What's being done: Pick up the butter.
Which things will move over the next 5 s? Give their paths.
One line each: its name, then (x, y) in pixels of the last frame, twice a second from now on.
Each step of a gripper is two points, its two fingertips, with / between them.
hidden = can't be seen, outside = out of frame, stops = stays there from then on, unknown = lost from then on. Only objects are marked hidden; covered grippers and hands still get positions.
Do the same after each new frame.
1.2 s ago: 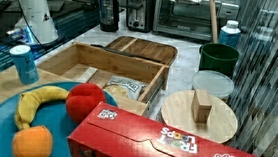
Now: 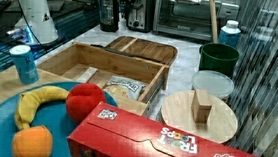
black robot gripper: (121, 15)/(126, 19) (103, 18)/(112, 22) (91, 25)/(103, 28) (87, 37)/(102, 40) (80, 47)/(100, 52) (72, 57)/(98, 64) (69, 66)/(95, 73) (72, 73)/(92, 78) (74, 80)/(89, 82) (76, 80)/(89, 82) (75, 76)/(88, 79)

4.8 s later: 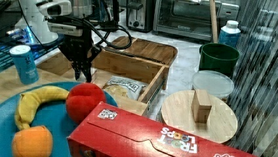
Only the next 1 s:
pale stick of butter: (86, 78) (81, 71) (77, 64)
black robot gripper: (77, 80)/(89, 82) (73, 71)/(85, 74) (69, 63)/(82, 66)

